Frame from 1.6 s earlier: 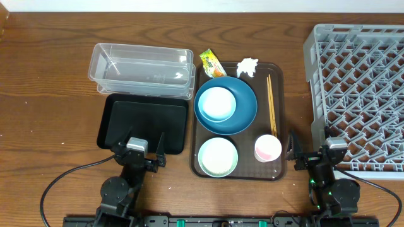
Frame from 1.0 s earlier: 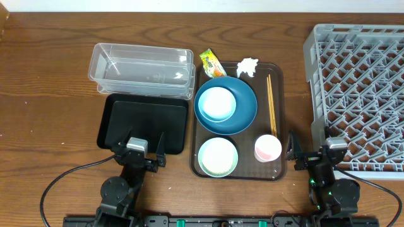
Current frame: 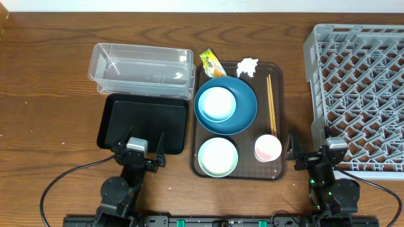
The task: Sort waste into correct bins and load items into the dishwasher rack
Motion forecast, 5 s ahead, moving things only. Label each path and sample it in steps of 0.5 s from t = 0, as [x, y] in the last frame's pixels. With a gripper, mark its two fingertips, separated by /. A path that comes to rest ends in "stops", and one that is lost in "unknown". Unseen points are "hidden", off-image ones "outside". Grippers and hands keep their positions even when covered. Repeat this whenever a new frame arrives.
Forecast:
pink cup: [268, 148] [268, 148] [268, 148] [268, 148] [268, 148] [267, 149] [258, 136] [240, 109] [229, 102] [228, 102] [298, 108]
robot's left gripper: [132, 127]/[163, 134] [139, 127]/[168, 136] [142, 116]/[173, 131] [184, 101]/[210, 111] [235, 133]/[259, 153] [254, 135]/[266, 143] [258, 139]/[259, 139] [213, 88]/[213, 88] [220, 99]/[220, 100] [216, 99]/[223, 101] [188, 98]/[201, 93]
robot's right gripper: [291, 130]/[324, 128] [293, 128]/[325, 126] [289, 131]/[321, 126] [292, 110]/[326, 108] [315, 111]/[348, 123] [321, 112]/[353, 128] [321, 112]/[353, 128] [283, 114]/[307, 105] [244, 123]/[255, 101] [238, 119]/[243, 106] [313, 122]/[329, 127]

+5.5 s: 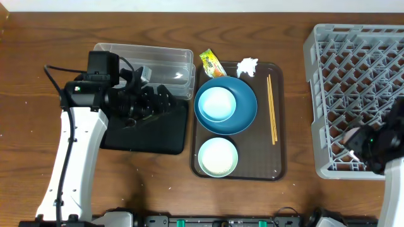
pink cup: [357, 143] [346, 152] [343, 154] hidden hidden hidden [343, 154] stops
light blue bowl: [217, 104] [217, 104] [217, 104] [219, 104] [222, 104] [276, 83] [371, 64] hidden hidden [374, 77] [374, 77]
robot's left gripper: [157, 113]/[179, 104] [154, 115]/[177, 106] [132, 121]/[159, 111] [113, 122]/[143, 111] stops
robot's right gripper: [351, 143]/[367, 157] [338, 140]/[361, 158] [277, 117]/[299, 117] [236, 96]/[250, 95] [235, 106]/[235, 106] [313, 82]/[313, 82] outside outside [401, 79]/outside [329, 73]/[360, 64] [262, 93]/[287, 89]

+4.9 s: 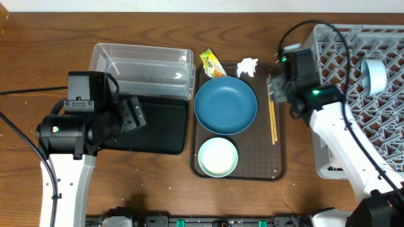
dark blue plate: [225, 105] [225, 105] [234, 100] [292, 61] hidden [401, 90] [400, 85] stops
mint green bowl: [218, 157] [218, 157] [218, 157] [218, 157] [218, 157] [218, 157] [218, 157] [218, 157] [218, 157] [222, 151] [229, 132]
white rice: [218, 158] [218, 158] [218, 158] [218, 158] [218, 158] [218, 158] [218, 158] [218, 158] [218, 158] [222, 153] [229, 134]
robot's right gripper: [273, 84]/[300, 79] [251, 109]/[265, 111] [267, 105]/[267, 105] [393, 63]/[393, 63] outside outside [390, 51]/outside [282, 82]/[304, 70] [225, 136]/[241, 129] [236, 146]/[237, 146] [246, 128]/[246, 128]

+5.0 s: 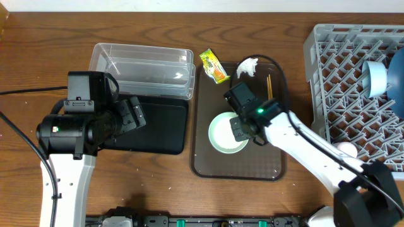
mint green bowl: [229, 132] [220, 118] [181, 118] [156, 128] [151, 117] [150, 114] [146, 112] stops
white rice: [229, 134] [220, 119] [181, 120] [157, 130] [152, 120] [152, 119] [154, 123] [162, 125] [162, 130] [163, 132] [165, 133]
robot's right gripper: [246, 128]/[246, 128] [236, 112]/[236, 112] [195, 106]/[195, 106] [169, 115]/[169, 115] [163, 101]/[163, 101] [156, 97]/[156, 97] [149, 91]/[149, 91] [152, 93]/[152, 93] [148, 94]/[148, 94] stops

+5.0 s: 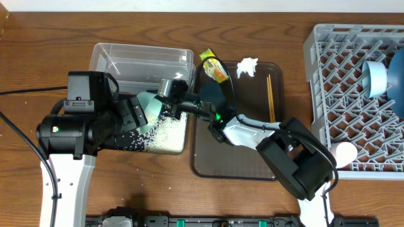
mint green bowl: [147, 112] [150, 107] [151, 107] [193, 77] [264, 76] [360, 67] [372, 54] [363, 43] [352, 57] [341, 71] [333, 77]
robot's right gripper: [148, 92]/[148, 92] [150, 88]/[150, 88] [155, 86]/[155, 86] [204, 67]/[204, 67] [297, 74]/[297, 74] [393, 79]/[393, 79] [382, 62]/[382, 62] [370, 53]/[370, 53] [357, 58]/[367, 57] [328, 57]/[345, 50] [280, 81]/[295, 66]

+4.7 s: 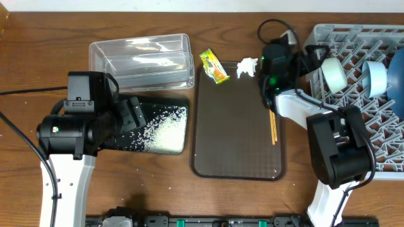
wooden chopstick: [271, 110] [271, 110] [271, 110] [271, 110] [271, 110] [270, 112] [274, 104] [258, 95] [210, 97] [191, 97] [191, 97]
robot's right gripper: [310, 57]/[326, 49] [248, 93]/[264, 85] [257, 104]/[267, 104] [255, 108]/[264, 108] [265, 104]/[276, 104] [265, 111]/[271, 111] [267, 114]/[267, 114] [305, 94]/[305, 94] [299, 91]/[302, 91] [271, 105]/[283, 105] [272, 112]/[276, 112]

